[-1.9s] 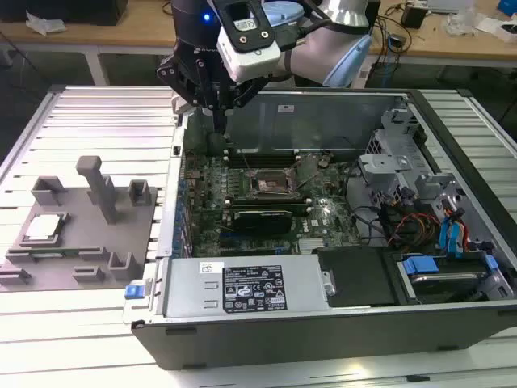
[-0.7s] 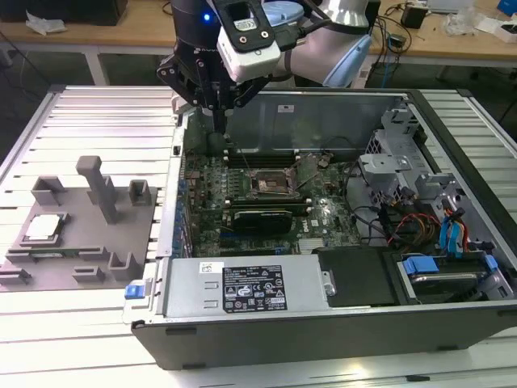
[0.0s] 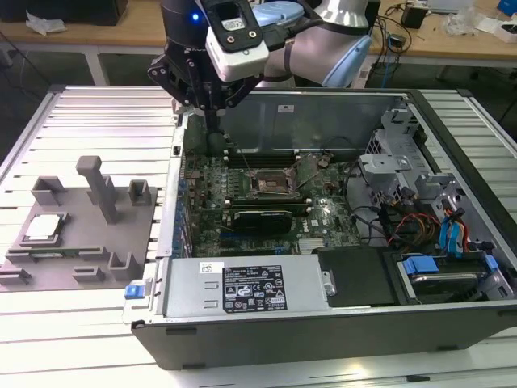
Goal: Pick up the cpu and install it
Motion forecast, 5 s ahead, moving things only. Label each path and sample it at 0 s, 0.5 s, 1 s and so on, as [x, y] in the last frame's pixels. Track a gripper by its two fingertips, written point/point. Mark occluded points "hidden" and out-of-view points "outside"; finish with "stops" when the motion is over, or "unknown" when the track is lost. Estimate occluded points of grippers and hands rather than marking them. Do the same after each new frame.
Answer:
gripper: [215, 133]/[215, 133] [211, 133]/[211, 133] [207, 133]/[207, 133] [203, 134]/[202, 134] [197, 134]/[196, 134] [192, 134]/[192, 134] [186, 134]/[185, 134] [180, 134]/[180, 134] [173, 134]/[173, 134] [166, 134]/[165, 134] [155, 134]/[154, 134]

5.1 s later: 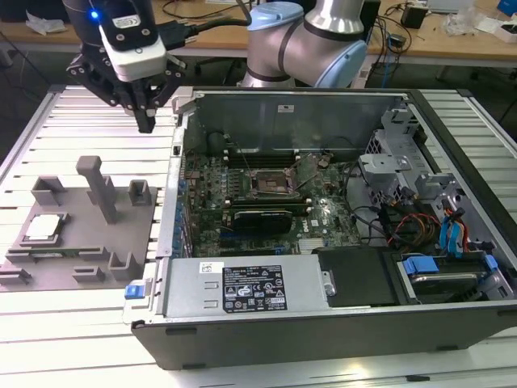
gripper: [152, 134]/[151, 134] [142, 134]/[141, 134] [132, 136]/[132, 136] [123, 137]/[123, 137] [116, 141]/[115, 141] [105, 143]/[104, 143] [95, 144]/[95, 144] [86, 145]/[86, 145] [78, 146]/[78, 146] [67, 149]/[66, 149] [57, 153]/[57, 153]

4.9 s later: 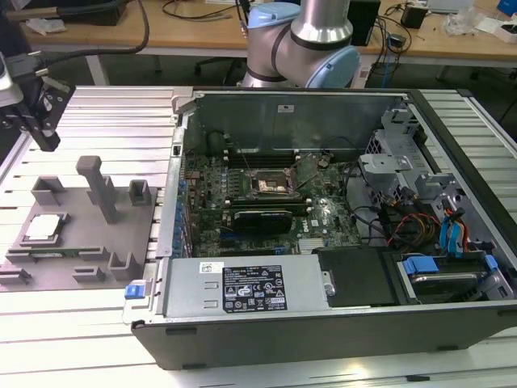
gripper: [59, 152]/[58, 152] [52, 156]/[52, 156] [47, 161]/[47, 161] [43, 165]/[42, 165] [41, 170]/[41, 170] [38, 174]/[38, 174] [37, 175]/[37, 175] [37, 175]/[37, 175] [37, 176]/[37, 176] [36, 177]/[35, 177] [32, 182]/[31, 182]

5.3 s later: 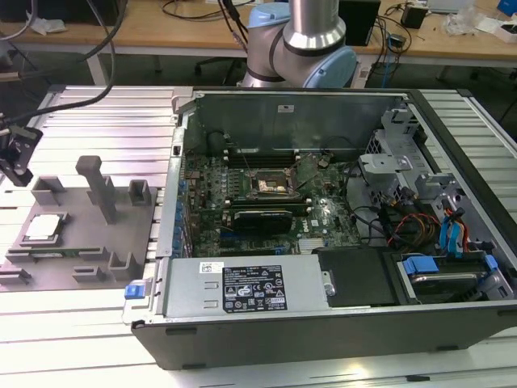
gripper: [32, 186]/[31, 186] [32, 193]/[31, 193] [33, 200]/[33, 200] [35, 204]/[35, 204] [38, 208]/[38, 208] [39, 212]/[39, 212] [41, 216]/[40, 216] [43, 219]/[42, 219] [44, 222]/[44, 222] stops

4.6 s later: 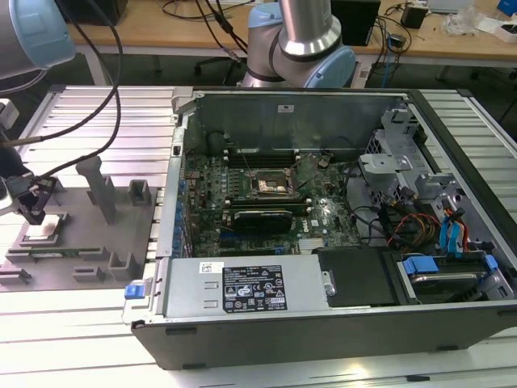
gripper: [45, 223]/[45, 223] [45, 224]/[45, 224] [51, 223]/[39, 224] [58, 222]/[31, 224] [59, 223]/[31, 224] [59, 224]/[32, 226] [59, 224]/[32, 226] [61, 224]/[29, 226] [62, 225]/[30, 228] stops

